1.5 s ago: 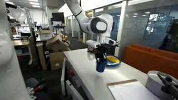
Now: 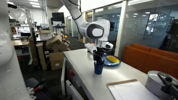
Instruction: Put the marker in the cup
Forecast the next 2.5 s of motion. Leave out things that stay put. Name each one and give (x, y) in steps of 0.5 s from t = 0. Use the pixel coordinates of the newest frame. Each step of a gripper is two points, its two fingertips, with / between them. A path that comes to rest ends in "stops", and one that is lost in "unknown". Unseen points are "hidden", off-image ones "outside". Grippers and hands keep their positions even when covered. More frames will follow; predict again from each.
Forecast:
gripper: (98, 69)/(96, 67) (100, 68)/(95, 64) (103, 62)/(97, 57) (104, 57)/(97, 53) (105, 52)/(97, 49) (104, 49)/(96, 46)

